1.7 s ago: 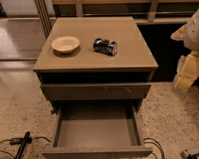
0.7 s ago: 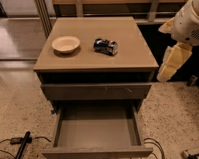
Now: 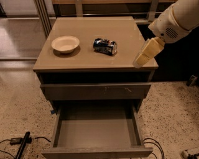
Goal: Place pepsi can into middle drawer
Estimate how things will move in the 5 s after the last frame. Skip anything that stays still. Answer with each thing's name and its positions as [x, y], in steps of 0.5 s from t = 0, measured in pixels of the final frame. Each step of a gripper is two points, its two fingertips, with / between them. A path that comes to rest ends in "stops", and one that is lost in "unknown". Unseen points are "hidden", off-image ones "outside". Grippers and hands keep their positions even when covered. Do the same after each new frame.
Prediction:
robot gripper with yellow fingers: [136, 65]/[149, 27] [132, 64]/[148, 27] [129, 63]/[145, 26] [118, 60]/[134, 25] [111, 57]/[126, 24] [107, 54]/[121, 23] [105, 51]/[118, 21] [103, 49]/[115, 22] [99, 52]/[111, 27] [98, 54]/[109, 30] [99, 57]/[110, 33]

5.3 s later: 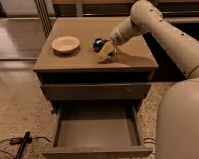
blue pepsi can: [105, 47] [105, 47] [104, 48] [104, 47] [106, 45] [108, 43] [113, 40] [122, 44] [129, 53] [128, 55] [122, 62]
robot gripper with yellow fingers: [99, 59]/[110, 35] [100, 54]/[108, 38] [101, 52]/[106, 40] [102, 50]/[106, 40] [103, 48]/[108, 38] [105, 45]/[110, 36] [110, 43]/[116, 32] [119, 47]/[125, 35] [126, 57]/[132, 43] [124, 59]/[130, 46] [119, 66]/[125, 53]

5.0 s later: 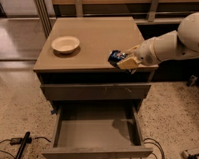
blue pepsi can: [122, 62] [118, 76] [116, 85] [113, 93] [108, 102] [106, 110] [106, 116] [106, 116] [105, 116] [104, 119] [103, 123]
robot gripper with yellow fingers: [119, 66]/[125, 53] [115, 79]/[120, 67] [113, 88]/[118, 77] [110, 96]/[115, 85] [105, 105]/[110, 94] [104, 112]/[108, 102] [104, 118]/[108, 109] [103, 118]/[107, 109] [102, 118]/[107, 109] [101, 121]/[106, 113] [99, 125]/[104, 116]

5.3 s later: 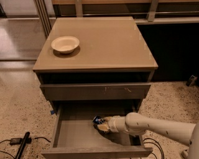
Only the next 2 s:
robot gripper with yellow fingers: [99, 127]/[103, 119] [98, 127]/[103, 119] [98, 127]/[102, 119] [97, 128]/[104, 118] [95, 134]/[110, 116]

